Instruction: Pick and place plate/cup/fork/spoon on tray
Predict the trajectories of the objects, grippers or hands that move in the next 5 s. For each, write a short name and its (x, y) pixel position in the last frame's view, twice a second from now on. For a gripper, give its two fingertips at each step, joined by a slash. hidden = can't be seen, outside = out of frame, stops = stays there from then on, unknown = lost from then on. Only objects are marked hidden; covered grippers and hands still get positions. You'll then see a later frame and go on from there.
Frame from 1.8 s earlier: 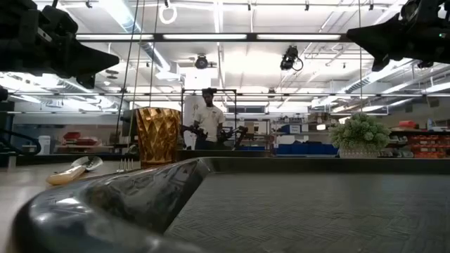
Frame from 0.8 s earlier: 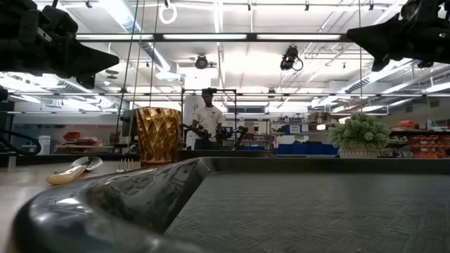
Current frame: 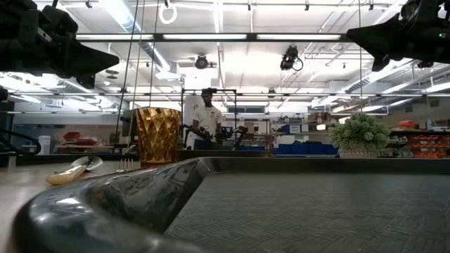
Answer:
robot's left gripper: (119, 62)/(119, 62) (119, 62)/(119, 62) (119, 62)/(119, 62) (119, 62)/(119, 61) (119, 35)/(119, 35) (116, 32)/(115, 31) (115, 16)/(115, 15) (116, 15)/(116, 15) (120, 18)/(120, 18) (132, 48)/(132, 47) (131, 64)/(132, 60)
robot's right gripper: (347, 33)/(347, 33) (347, 33)/(347, 33) (347, 33)/(347, 33) (347, 33)/(347, 33) (347, 32)/(347, 33) (351, 21)/(350, 22) (336, 22)/(336, 22) (309, 45)/(309, 46) (282, 38)/(282, 38) (233, 59)/(233, 59) (216, 74)/(216, 74)

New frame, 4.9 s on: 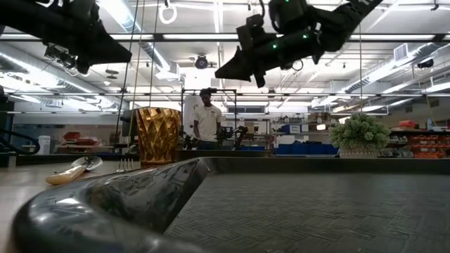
amber faceted cup: (157, 136) (157, 136) (157, 136) (167, 136) (176, 135) (185, 134) (187, 134) (190, 134) (190, 134) (190, 133) (195, 132)
robot's left gripper: (131, 61)/(133, 57) (134, 99)/(138, 96) (125, 127)/(129, 125) (146, 139)/(150, 137) (158, 137)/(161, 135) (162, 133)/(165, 130) stops
robot's right gripper: (216, 73)/(216, 74) (215, 72)/(216, 73) (216, 77)/(217, 77) (219, 84)/(219, 85) (214, 70)/(214, 71) (210, 61)/(212, 64) (198, 78)/(200, 81) (195, 95)/(198, 97) (197, 99)/(204, 104) (201, 108)/(207, 111) (204, 113)/(209, 116)

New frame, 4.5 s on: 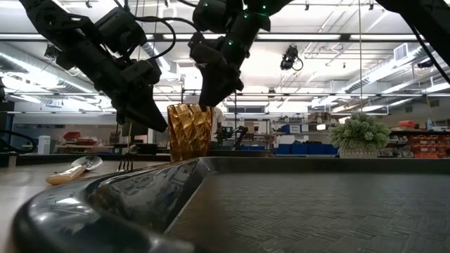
amber faceted cup: (190, 134) (194, 132) (199, 131) (204, 128) (213, 109) (234, 78) (284, 69) (352, 78) (419, 111) (440, 115) (442, 116)
robot's left gripper: (164, 131)/(166, 128) (163, 132)/(165, 129) (162, 133)/(164, 130) (160, 135)/(161, 132) (156, 138)/(158, 136) (156, 138)/(158, 136) (159, 135)/(161, 133) (164, 131)/(166, 128) stops
robot's right gripper: (200, 106)/(206, 110) (203, 113)/(208, 116) (208, 120)/(209, 121) (207, 119)/(207, 119) (212, 99)/(212, 100) (226, 59)/(226, 60) (280, 60)/(280, 61) (346, 72)/(346, 72) (427, 97)/(427, 97) outside outside

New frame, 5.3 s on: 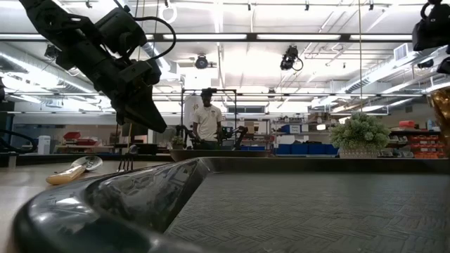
robot's right gripper: outside outside outside outside (405, 74)/(401, 79) outside outside outside outside (391, 126)/(391, 126) (278, 116)/(278, 116)

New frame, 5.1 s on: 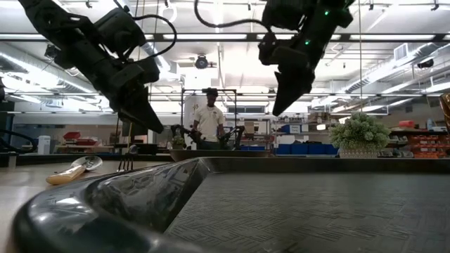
dark round plate: (219, 155) (219, 155) (219, 155) (219, 155) (219, 155) (219, 155) (219, 155) (219, 155) (218, 155) (213, 153) (203, 154)
robot's left gripper: (162, 131)/(163, 130) (164, 125)/(166, 124) (158, 127)/(162, 125) (154, 130)/(162, 126) (155, 130)/(162, 128) (154, 131)/(161, 129) (163, 147)/(172, 141) (170, 155)/(180, 149) (167, 156)/(175, 153) (165, 158)/(170, 157) (169, 156)/(169, 155)
robot's right gripper: (274, 115)/(274, 115) (257, 115)/(260, 117) (258, 121)/(262, 124) (259, 122)/(265, 125) (259, 143)/(266, 146) (263, 148)/(269, 150) (263, 149)/(269, 152) (260, 147)/(266, 150) (259, 141)/(265, 144) (260, 136)/(265, 139) (266, 113)/(271, 116)

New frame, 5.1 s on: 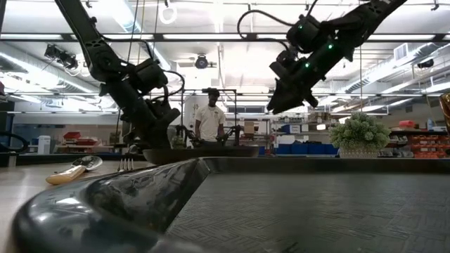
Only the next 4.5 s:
dark round plate: (201, 155) (232, 126) (264, 97) (338, 88) (383, 122) (405, 140) (412, 150) (412, 158) stops
robot's left gripper: (170, 154)/(170, 154) (190, 132)/(190, 132) (218, 112)/(218, 112) (276, 114)/(277, 114) (346, 129)/(347, 129) (371, 135)/(374, 134) (374, 132)/(391, 127) (291, 107)/(303, 110) (205, 104)/(202, 114) (167, 103)/(169, 112)
robot's right gripper: (267, 109)/(272, 113) (279, 94)/(283, 98) (284, 77)/(288, 82) (293, 59)/(295, 65) (302, 28)/(303, 36) (303, 22)/(303, 32) (302, 22)/(303, 31) (303, 22)/(303, 32) (300, 25)/(300, 33) (309, 17)/(306, 26)

